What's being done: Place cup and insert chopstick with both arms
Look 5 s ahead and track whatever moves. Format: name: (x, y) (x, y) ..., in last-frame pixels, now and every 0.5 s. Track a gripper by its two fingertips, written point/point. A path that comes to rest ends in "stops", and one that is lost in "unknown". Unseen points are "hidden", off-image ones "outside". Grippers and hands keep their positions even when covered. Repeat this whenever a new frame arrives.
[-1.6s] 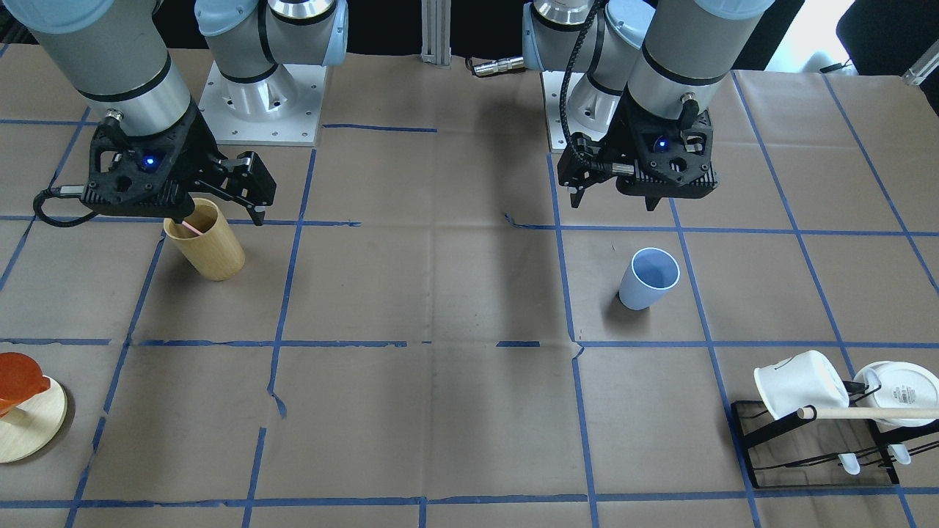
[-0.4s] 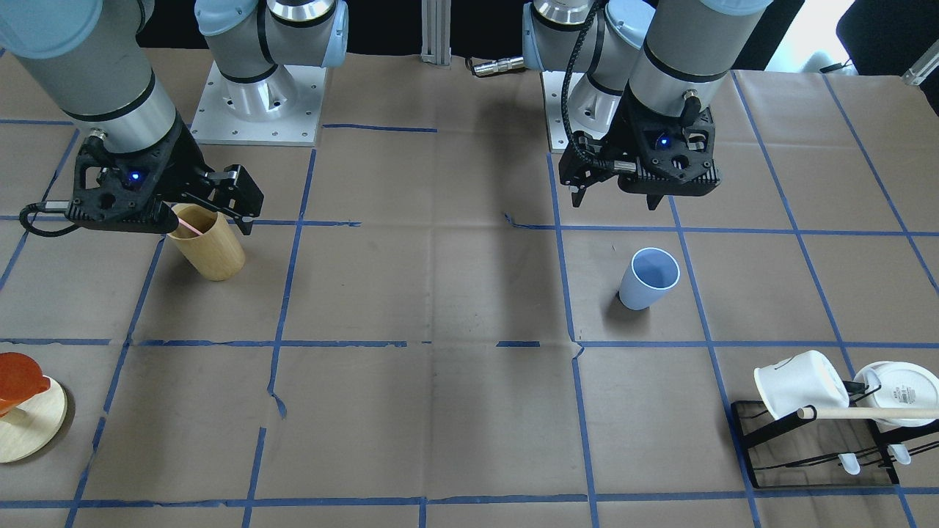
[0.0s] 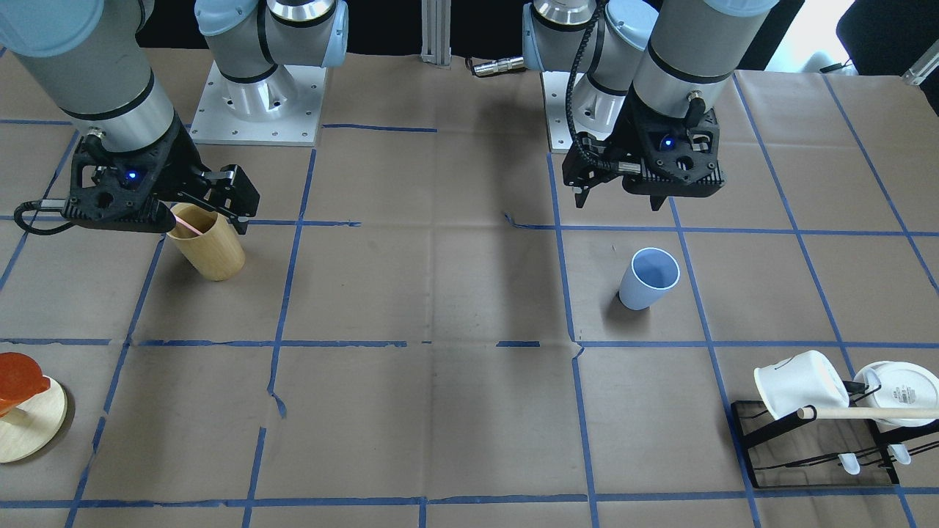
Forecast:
light blue cup: (648, 279) (648, 279) (648, 279) (648, 279) (648, 279) (642, 277) (624, 275) (581, 279) (539, 283) (501, 294) (465, 310)
robot's left gripper: (650, 206)/(582, 204) (671, 221)/(607, 220) (665, 255)/(609, 253) (652, 269)/(600, 268) (639, 264)/(591, 262) (621, 268)/(606, 268) (618, 267)/(615, 267) (581, 266)/(578, 266) (506, 274)/(503, 274) (433, 312)/(430, 313) (420, 316)/(417, 316)
robot's right gripper: (241, 228)/(168, 223) (242, 228)/(170, 222) (242, 226)/(169, 222) (238, 218)/(162, 234) (202, 197)/(134, 240) (162, 190)/(113, 239) (185, 176)/(151, 225) (173, 183)/(141, 231) (167, 184)/(142, 231) stops

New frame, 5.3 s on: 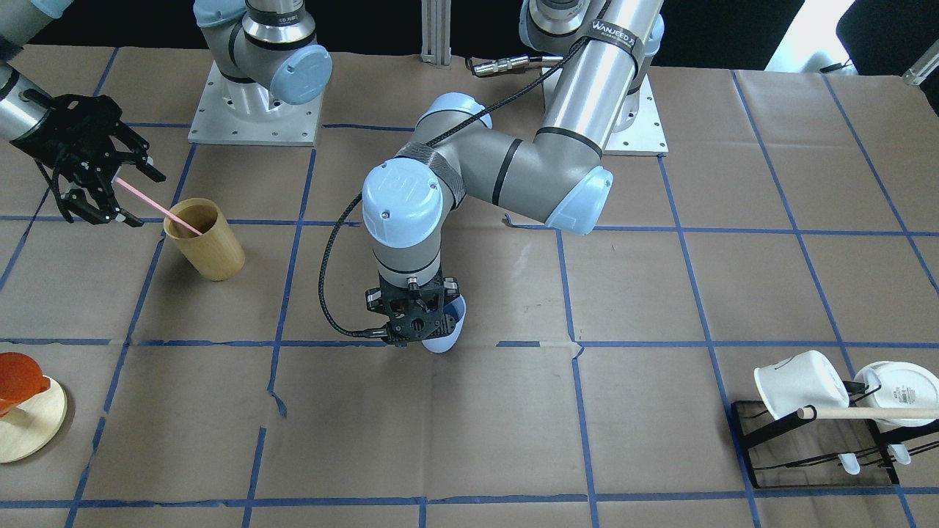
pink chopstick: (180, 221) (179, 219) (177, 217) (176, 215) (173, 213) (171, 212) (160, 208) (148, 205) (136, 201) (123, 163) (163, 168)
robot's left gripper: (417, 317)/(414, 317) (424, 312)/(392, 316) (468, 281)/(405, 287) (566, 223)/(498, 221) (644, 182)/(574, 176) (658, 189)/(587, 183) (662, 198)/(591, 193) stops
robot's right gripper: (162, 182)/(140, 224) (161, 183)/(140, 222) (161, 189)/(148, 213) (159, 193)/(153, 205) (155, 196)/(152, 202) (149, 197)/(147, 202) (138, 197)/(135, 201) (123, 196)/(120, 200) (109, 184)/(106, 188) (101, 143)/(97, 147) (108, 130)/(104, 135)

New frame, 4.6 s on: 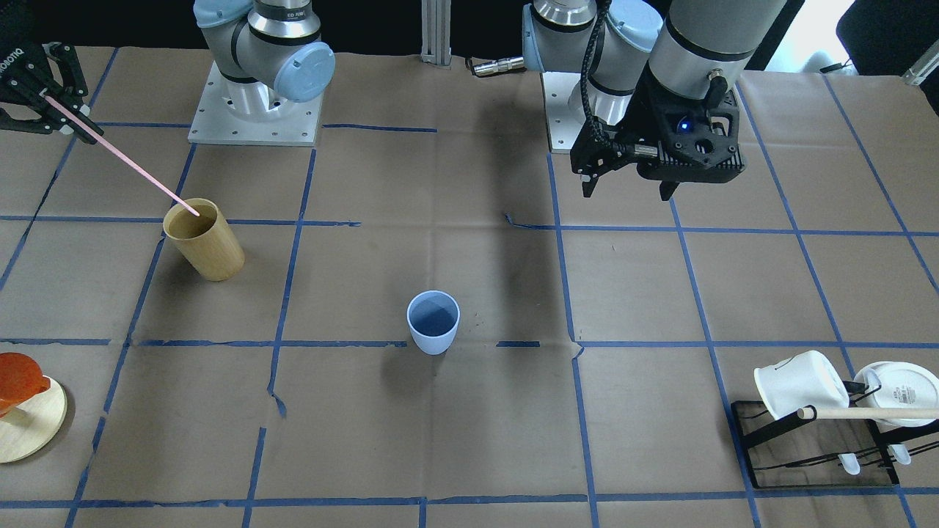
pink chopstick: (120, 154) (175, 172) (230, 191) (290, 207) (352, 222) (375, 237) (397, 252) (416, 267) (414, 283) (412, 298) (413, 297)
robot's right gripper: (98, 136)/(94, 141) (122, 132)/(117, 137) (197, 163)/(192, 168) (289, 188)/(283, 192) (339, 200)/(334, 204) (363, 221)/(358, 225) (390, 238)/(385, 242) (408, 248)/(403, 252) (417, 255)/(407, 263) (417, 234)/(368, 269) (327, 220)/(255, 246)

